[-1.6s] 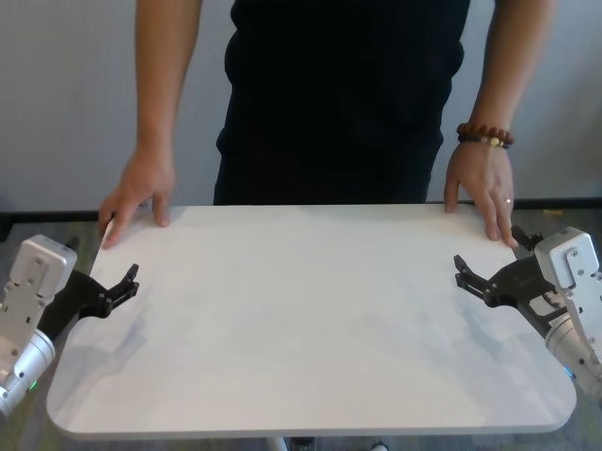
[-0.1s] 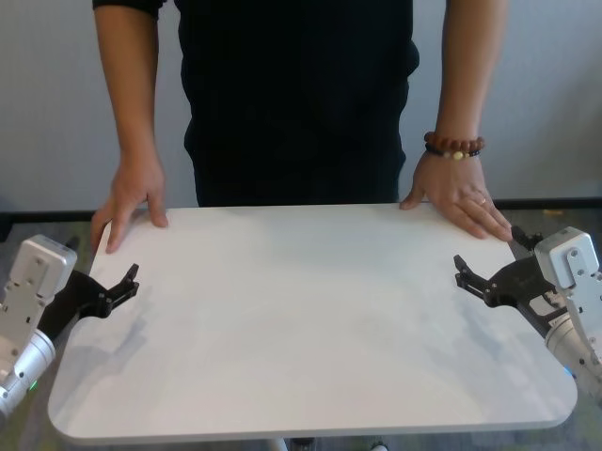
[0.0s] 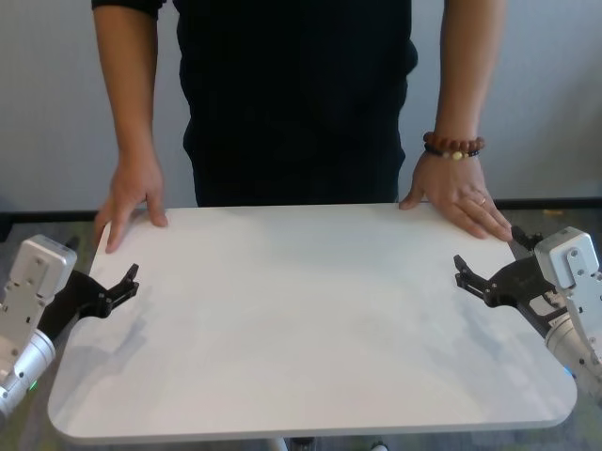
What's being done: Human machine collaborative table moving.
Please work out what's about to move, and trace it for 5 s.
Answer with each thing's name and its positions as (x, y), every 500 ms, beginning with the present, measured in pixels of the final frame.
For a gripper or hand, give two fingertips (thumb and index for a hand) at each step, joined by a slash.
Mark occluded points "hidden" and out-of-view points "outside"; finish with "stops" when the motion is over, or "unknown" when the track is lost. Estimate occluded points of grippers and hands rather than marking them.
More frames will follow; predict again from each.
left gripper: (75, 239)/(135, 266) (74, 242)/(133, 273) (73, 245)/(131, 281) (46, 273)/(105, 314) (21, 320)/(76, 371) (47, 368)/(95, 424) (70, 403)/(112, 449) (83, 414)/(122, 449) (94, 405)/(130, 449) (114, 403)/(144, 449) (128, 399)/(154, 449)
right gripper: (515, 228)/(457, 257) (500, 232)/(444, 265) (486, 236)/(432, 273) (478, 250)/(425, 296) (469, 298)/(420, 354) (453, 354)/(413, 419) (465, 381)/(428, 446) (483, 390)/(447, 449) (489, 385)/(452, 449) (484, 376)/(449, 441) (480, 375)/(448, 440)

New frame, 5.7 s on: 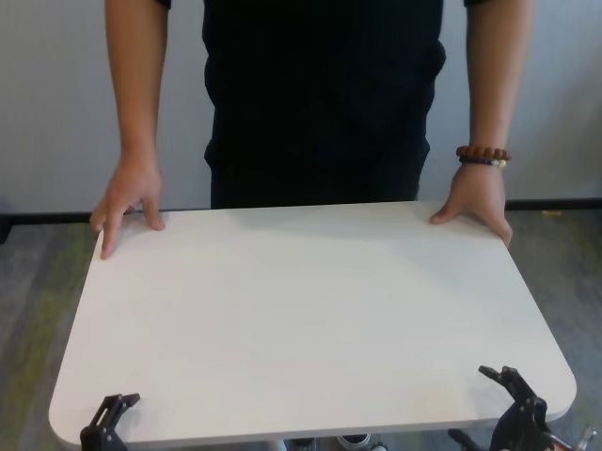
right gripper: (481, 368)/(451, 432) (476, 368)/(447, 431) (475, 368)/(447, 431) (473, 364)/(447, 429) (470, 361)/(444, 426) (467, 358)/(442, 424) (463, 356)/(439, 422) (461, 356)/(436, 422) (459, 356)/(433, 422) (460, 353)/(436, 426) (462, 349)/(440, 430)
hand on the left: (159, 228)/(103, 257) (159, 229)/(102, 260) (157, 229)/(101, 260) (159, 228)/(102, 259) (158, 228)/(102, 258) (157, 228)/(101, 258) (156, 228)/(100, 259) (155, 229)/(99, 260) (155, 229)/(96, 259) (156, 229)/(89, 255) (158, 228)/(81, 250)
hand on the right: (433, 221)/(508, 244) (434, 221)/(508, 244) (433, 222)/(507, 244) (449, 144)/(510, 182) outside outside outside outside (434, 197)/(485, 240) (426, 202)/(485, 244) (418, 208)/(485, 248)

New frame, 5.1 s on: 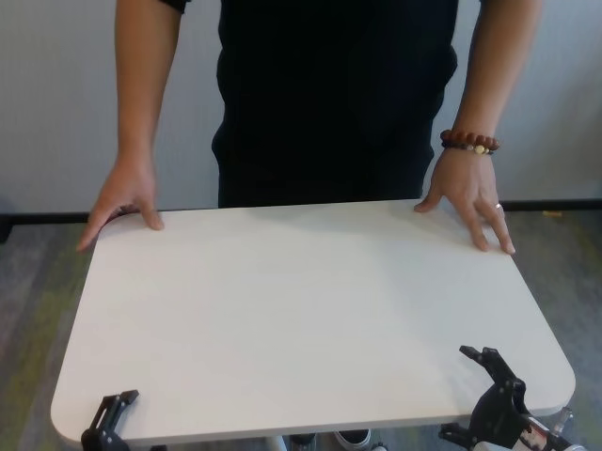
left gripper: (133, 393)/(161, 448) (133, 392)/(161, 448) (133, 392)/(161, 447) (132, 391)/(160, 447) (129, 389)/(158, 446) (131, 382)/(153, 445) (138, 378)/(152, 445) (134, 381)/(148, 446) stops
hand on the left: (158, 228)/(80, 249) (157, 226)/(101, 229) (159, 223)/(103, 225) (159, 223)/(103, 225) (157, 224)/(102, 226) stops
hand on the right: (417, 210)/(485, 249) (419, 210)/(504, 249) (422, 210)/(509, 252) (422, 210)/(508, 251) (421, 210)/(507, 250) (420, 210)/(506, 249) stops

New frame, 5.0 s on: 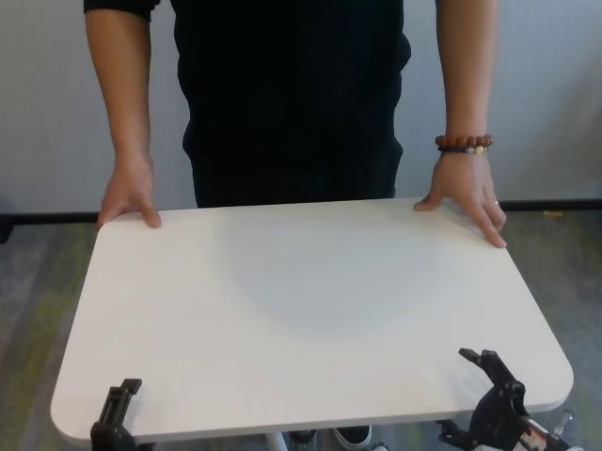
right gripper: (461, 351)/(437, 422) (464, 371)/(438, 432) (471, 378)/(452, 437) (469, 376)/(455, 433) (460, 369)/(448, 425) (451, 363)/(440, 417) (447, 362)/(437, 418) (449, 356)/(440, 418) (450, 352)/(443, 418) stops

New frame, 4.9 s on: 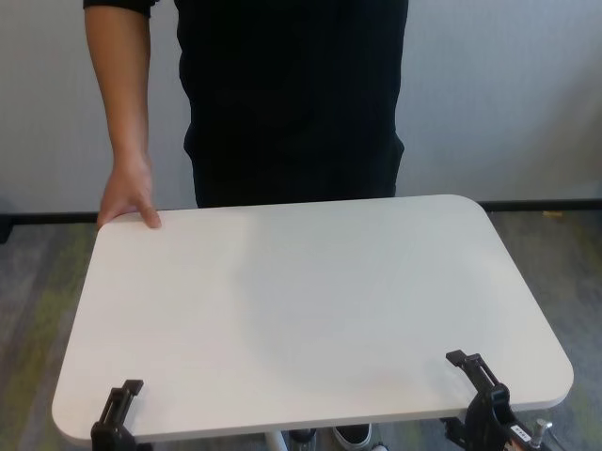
left gripper: (135, 382)/(147, 442) (138, 389)/(144, 427) (140, 397)/(142, 410) (140, 397)/(142, 410) (140, 397)/(142, 410) (140, 397)/(142, 410) (140, 397)/(142, 410) (140, 397)/(142, 410) (140, 397)/(142, 410) (139, 406)/(141, 419) (137, 397)/(139, 411)
right gripper: (450, 354)/(441, 416) (448, 362)/(442, 401) (446, 371)/(443, 384) (445, 372)/(443, 385) (445, 372)/(443, 385) (445, 372)/(443, 385) (445, 372)/(443, 385) (445, 372)/(443, 385) (445, 372)/(443, 385) (444, 374)/(442, 387) (442, 360)/(440, 373)
hand on the left: (155, 226)/(100, 230) (155, 226)/(100, 230) (154, 226)/(100, 230) (155, 227)/(95, 235) (143, 236)/(91, 243) (125, 246)/(90, 250) (122, 247)/(90, 249) (119, 247)/(90, 248) (114, 249)/(90, 247) (110, 251)/(84, 248) (99, 239)/(81, 236)
hand on the right: outside outside outside outside outside (500, 234)/(512, 240) (488, 240)/(505, 243) (486, 239)/(505, 241) (485, 239)/(505, 241) (481, 236)/(501, 240) (488, 229)/(505, 232)

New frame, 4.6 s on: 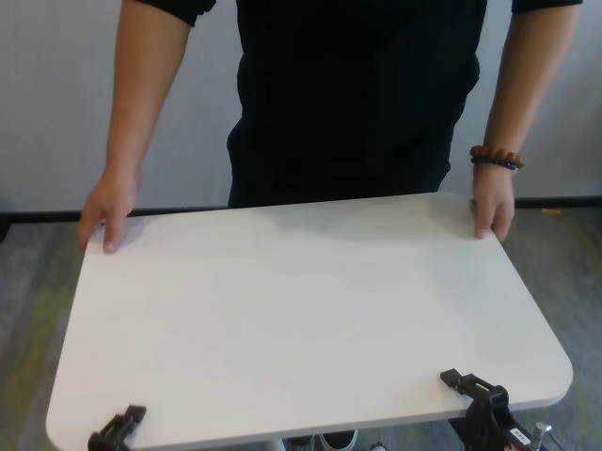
white table: (303, 323) (302, 307) (300, 289) (294, 267) (290, 257) (284, 248) (278, 239) (276, 228) (276, 225) (279, 225) (280, 228)
left gripper: (138, 409)/(140, 422) (136, 395)/(139, 408) (138, 378)/(141, 393) (157, 356)/(160, 372) (169, 342)/(172, 358) (178, 324)/(181, 339) (187, 305)/(189, 320) (198, 294)/(199, 309) (202, 288)/(204, 303) (205, 288)/(207, 303) (207, 292)/(207, 306)
right gripper: (444, 374)/(442, 387) (441, 356)/(440, 370) (437, 336)/(435, 350) (427, 309)/(425, 324) (422, 294)/(420, 309) (415, 279)/(413, 294) (407, 265)/(405, 279) (401, 254)/(399, 268) (397, 249)/(396, 263) (396, 253)/(395, 267) (393, 260)/(392, 273)
hand on the left: (109, 251)/(83, 248) (97, 236)/(80, 233) (86, 218)/(77, 217) (84, 197)/(74, 197) (82, 193)/(70, 192) (77, 186)/(65, 186) (71, 179)/(59, 179) (71, 169)/(57, 169) (73, 169)/(60, 169) (85, 167)/(72, 167) (92, 167)/(79, 166)
hand on the right: (481, 236)/(500, 240) (490, 227)/(506, 230) (498, 214)/(509, 216) (497, 189)/(505, 190) (487, 178)/(494, 179) (476, 167)/(483, 166) (466, 155)/(472, 153) (458, 145)/(466, 145) (453, 140)/(461, 139) (455, 148)/(463, 147) (455, 155)/(462, 154)

